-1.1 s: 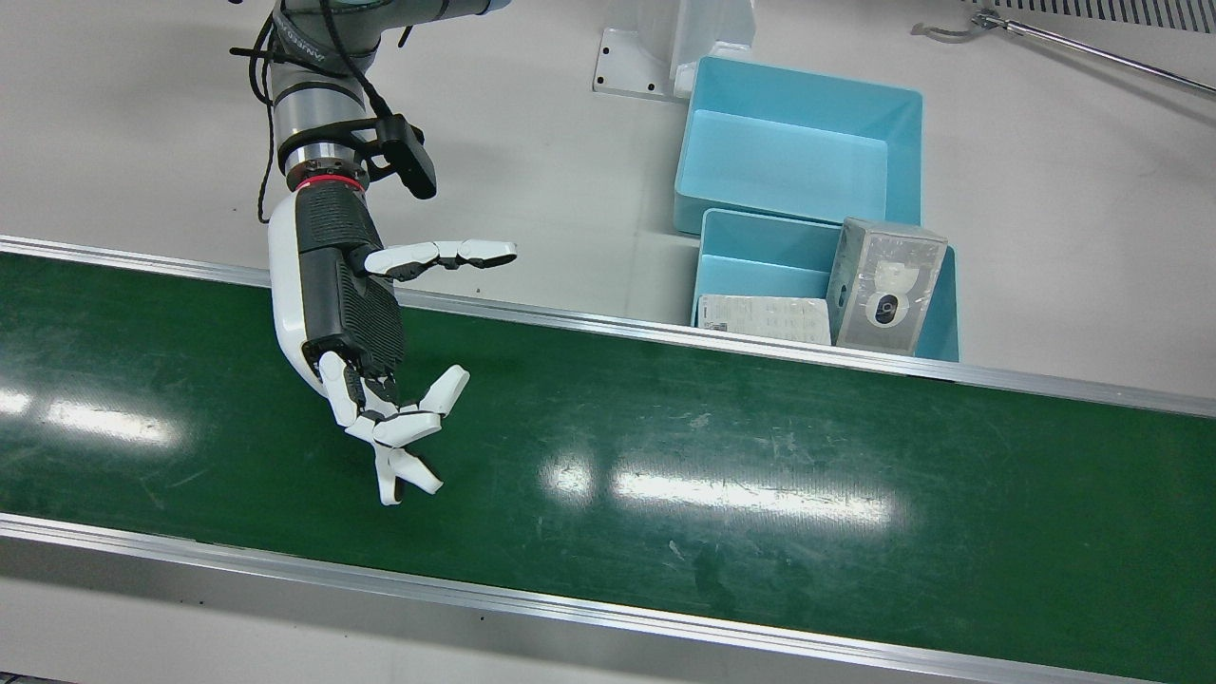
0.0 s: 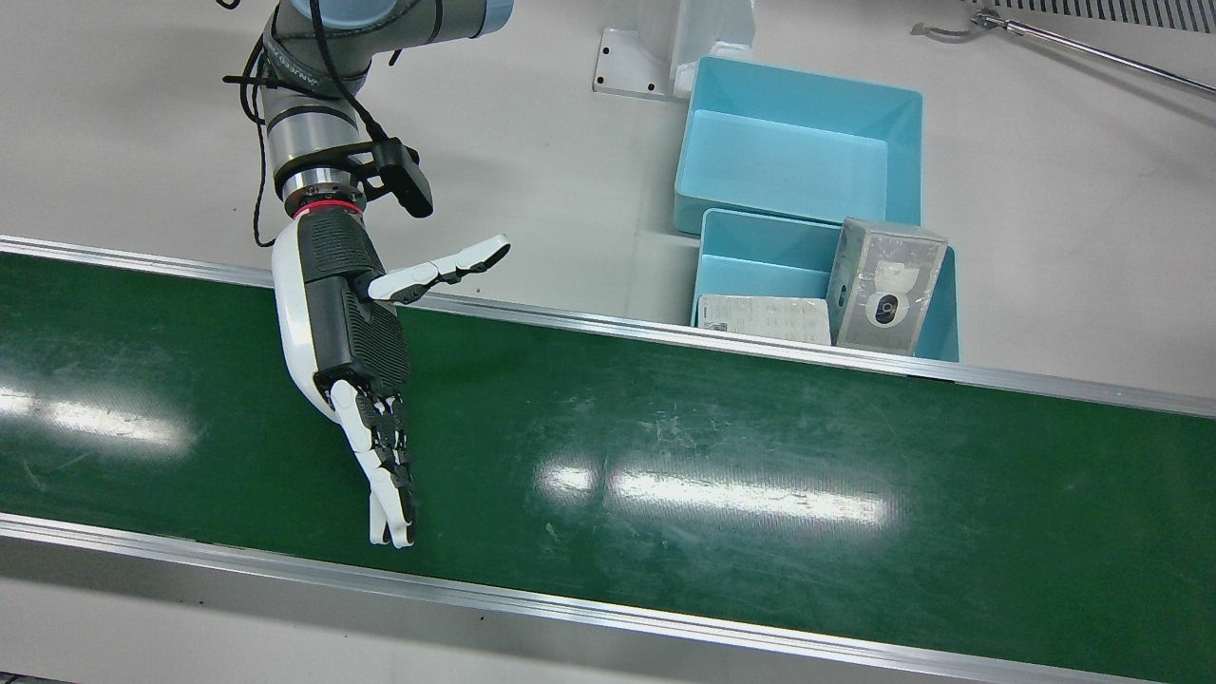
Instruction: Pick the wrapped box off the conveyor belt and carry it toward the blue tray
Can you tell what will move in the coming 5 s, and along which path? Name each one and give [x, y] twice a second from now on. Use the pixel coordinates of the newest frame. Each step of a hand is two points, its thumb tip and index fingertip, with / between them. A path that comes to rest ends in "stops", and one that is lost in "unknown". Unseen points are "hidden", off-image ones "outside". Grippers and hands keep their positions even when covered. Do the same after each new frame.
plastic-wrapped white box: hidden hidden hidden hidden [1186, 497] [1157, 485] [1127, 473] [1087, 462] [1026, 453] [965, 444] [902, 433]
white and black robot hand: [507, 243]/[405, 543] [513, 243]/[425, 534] [520, 240]/[442, 530] [527, 236]/[459, 527] [533, 234]/[470, 524] [535, 234]/[472, 524] [536, 234]/[474, 523] [540, 236]/[477, 521] [547, 243]/[485, 518] [553, 249]/[492, 515] [558, 253]/[499, 513]

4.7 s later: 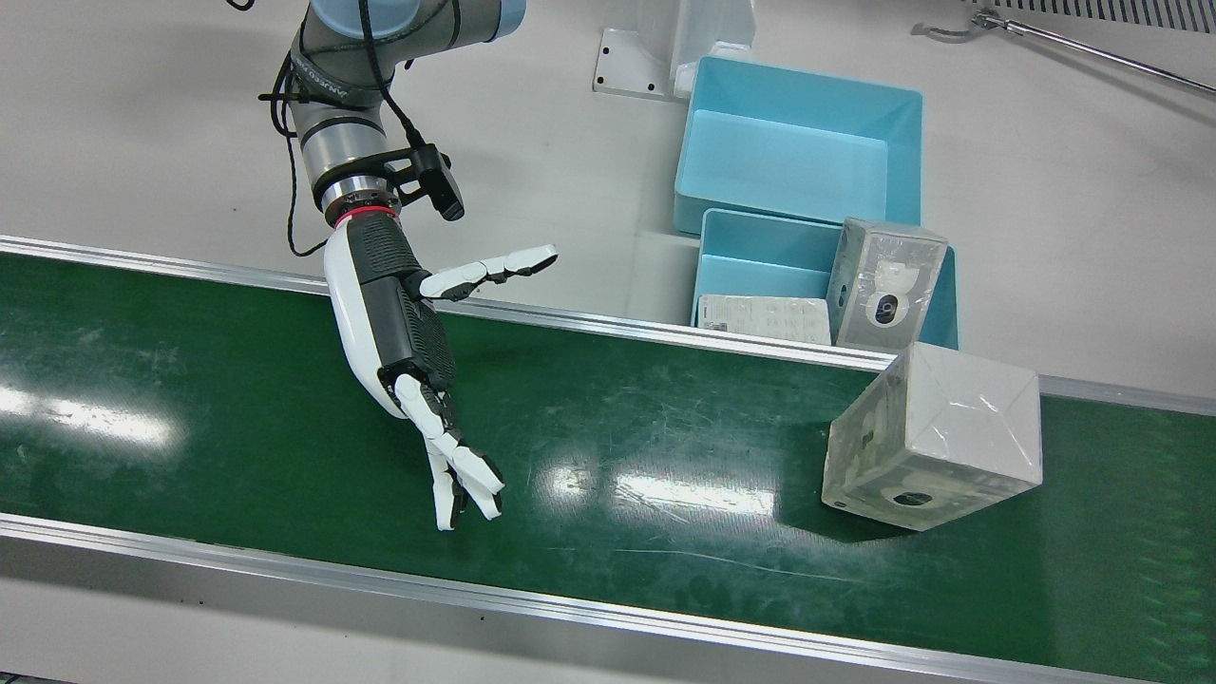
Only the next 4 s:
plastic-wrapped white box: [935, 439] [869, 428] [804, 419] [740, 410] [677, 401] [609, 392] [571, 367] [589, 313] [607, 259]
white and black robot hand: [557, 253]/[496, 513] [559, 253]/[501, 513] [559, 254]/[501, 515] [556, 257]/[497, 517] [554, 260]/[493, 520] [561, 266]/[507, 505] [569, 248]/[527, 469] [570, 179]/[545, 400] [572, 110]/[563, 332]

